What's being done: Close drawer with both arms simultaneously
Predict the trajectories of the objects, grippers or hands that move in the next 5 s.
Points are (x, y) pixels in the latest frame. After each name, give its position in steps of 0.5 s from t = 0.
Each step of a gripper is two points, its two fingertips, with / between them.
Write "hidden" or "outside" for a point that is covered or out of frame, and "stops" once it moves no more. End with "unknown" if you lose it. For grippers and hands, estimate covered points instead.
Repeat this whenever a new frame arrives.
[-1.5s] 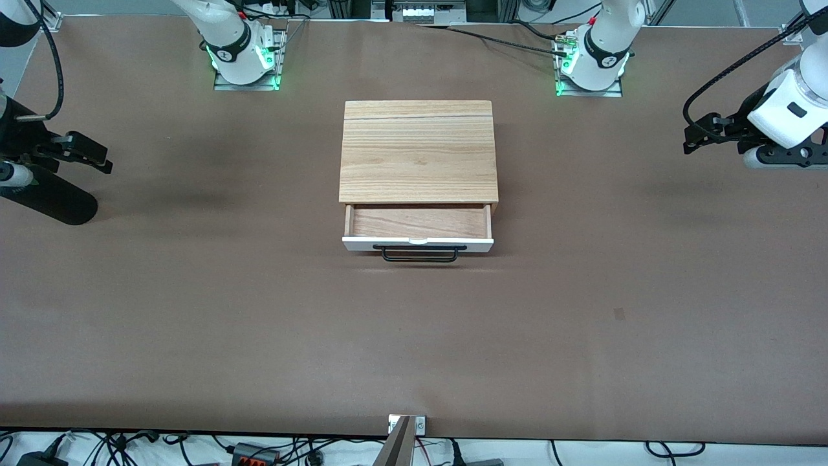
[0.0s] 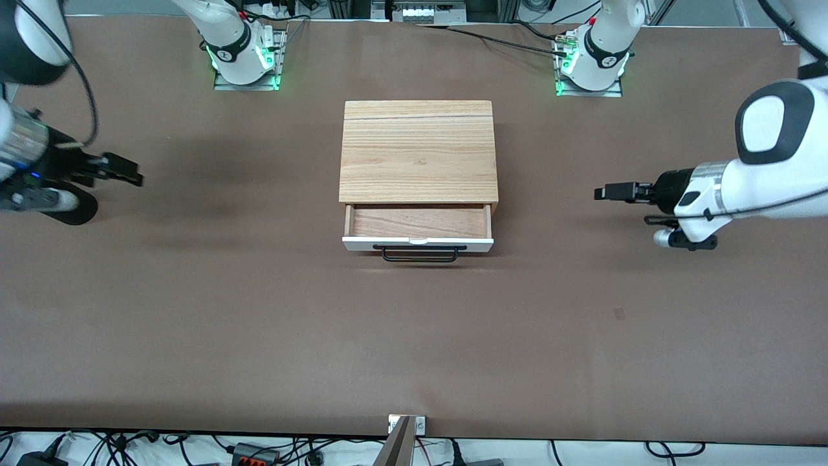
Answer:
white-fronted wooden drawer: (418, 199) (418, 199) (418, 199) (418, 199) (418, 199) (418, 199) (418, 198) (419, 195) (419, 192) (420, 180) (420, 171)
robot's left gripper: (595, 194)/(626, 198) (541, 228)/(557, 231) (491, 241)/(493, 248) (482, 253)/(481, 259) (475, 264)/(474, 270) (457, 260)/(456, 264) (459, 258)/(458, 263) (471, 248)/(465, 250) (473, 247)/(466, 246) (467, 236)/(461, 234) (461, 229)/(456, 225)
robot's right gripper: (98, 182)/(141, 181) (169, 218)/(208, 213) (252, 266)/(283, 263) (307, 274)/(337, 271) (322, 273)/(351, 265) (346, 268)/(371, 257) (355, 260)/(379, 248) (357, 257)/(382, 245) (358, 256)/(383, 244) (363, 245)/(387, 232) (366, 236)/(389, 223)

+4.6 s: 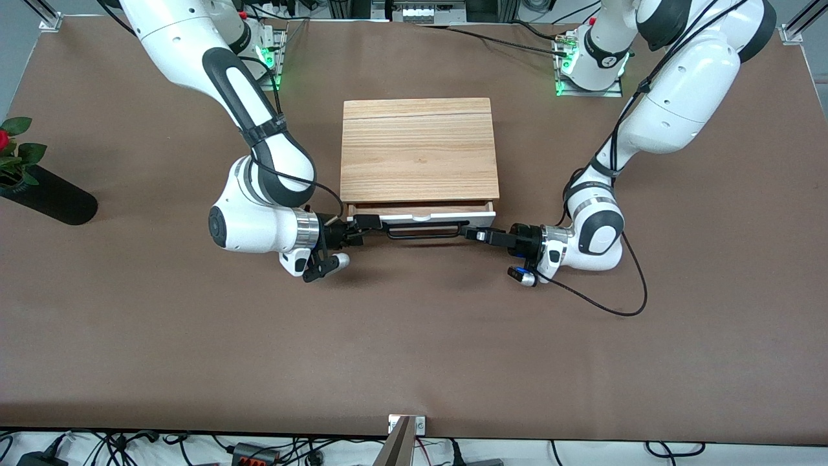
robot's left gripper: (465, 233)/(459, 230) (461, 228)/(455, 223) (459, 224)/(454, 219) (467, 236)/(460, 232) (499, 255)/(497, 257) (568, 249)/(591, 259) (646, 239)/(685, 249) (737, 208)/(787, 211) (700, 165)/(753, 169) (697, 155)/(748, 157) (695, 155)/(747, 156)
robot's right gripper: (364, 241)/(388, 229) (366, 235)/(389, 222) (367, 227)/(389, 215) (366, 228)/(388, 215) (321, 255)/(345, 247) (246, 238)/(281, 238) (159, 205)/(201, 206) (115, 195)/(157, 198) (120, 171)/(160, 175) (104, 201)/(144, 204) (71, 171)/(116, 173)

